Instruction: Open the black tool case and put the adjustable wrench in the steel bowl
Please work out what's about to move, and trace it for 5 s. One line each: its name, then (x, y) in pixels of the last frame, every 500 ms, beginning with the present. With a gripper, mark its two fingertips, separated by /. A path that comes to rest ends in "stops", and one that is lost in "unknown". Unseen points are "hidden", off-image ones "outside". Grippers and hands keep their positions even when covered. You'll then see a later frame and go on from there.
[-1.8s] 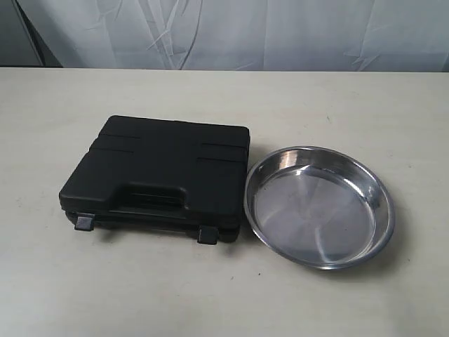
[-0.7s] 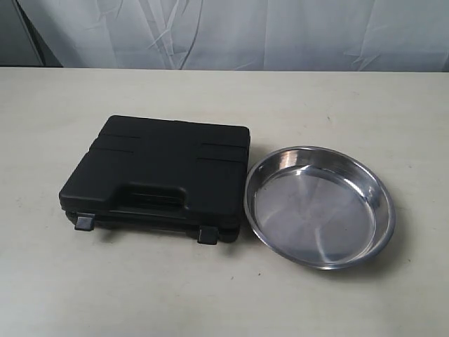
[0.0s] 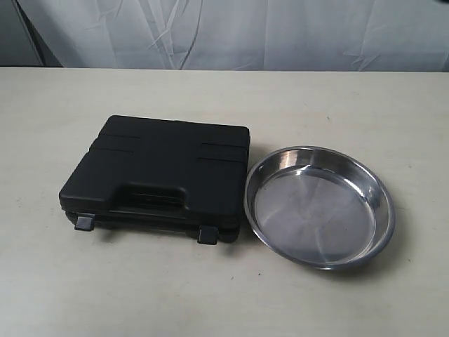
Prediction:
black tool case: (156, 178) (156, 178) (156, 178) (156, 178) (153, 176) (143, 168) (138, 154) (152, 135) (164, 136) (165, 151) (166, 154)
adjustable wrench with black handle: hidden hidden hidden hidden hidden (157, 178) (156, 179) (165, 176) (170, 175) stops
robot's right gripper: outside (177, 143)/(186, 118) (148, 227)/(151, 199) (152, 237)/(156, 210) (151, 227)/(154, 214) (130, 159)/(132, 145) (123, 93)/(124, 83) (160, 43)/(162, 34) (205, 85)/(214, 60) (197, 112)/(198, 111) (121, 174)/(121, 174)

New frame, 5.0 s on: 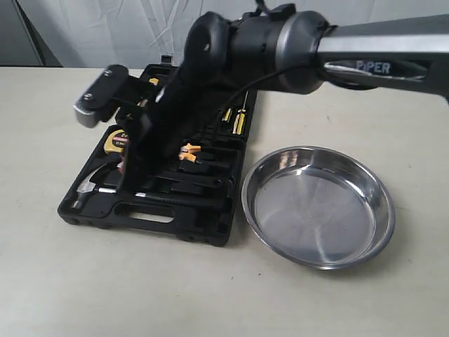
robot's right gripper: (121, 174)/(121, 174) (138, 83)/(138, 83) (241, 78)/(241, 78) (109, 131)/(109, 131) (174, 243)/(174, 243) (211, 141)/(211, 141) (173, 126)/(174, 124) (167, 170)/(176, 148) (159, 183)/(167, 162) (156, 182)/(164, 161) (156, 176)/(163, 155)

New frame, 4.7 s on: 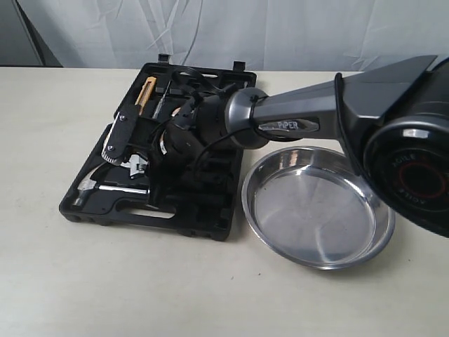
adjustable wrench with black handle: (169, 171) (171, 170) (173, 169) (175, 168) (175, 168) (175, 168) (173, 165) (171, 166) (170, 167) (172, 166) (166, 148)
robot's right gripper: (155, 180)/(163, 159) (163, 179)/(169, 157) (166, 178)/(172, 156) (165, 160)/(169, 141) (169, 180)/(172, 161) (168, 180)/(170, 167) (165, 176)/(167, 163) (149, 146)/(150, 145) (158, 163)/(159, 160) (160, 182)/(164, 161) (157, 154)/(161, 139)

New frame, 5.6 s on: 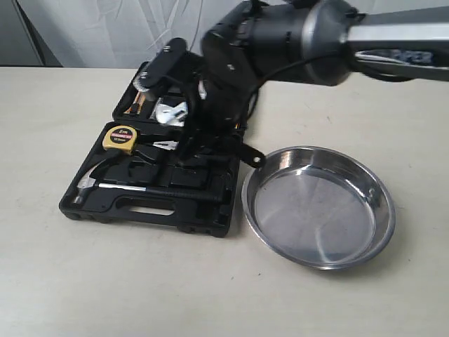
adjustable wrench with black handle: (209, 137) (298, 184) (320, 204) (317, 213) stops
robot's right gripper: (203, 140)/(213, 127) (307, 182)/(320, 174) (303, 210)/(325, 197) (319, 134)/(320, 133) (357, 108)/(357, 108) (406, 70)/(406, 70) outside outside outside outside outside

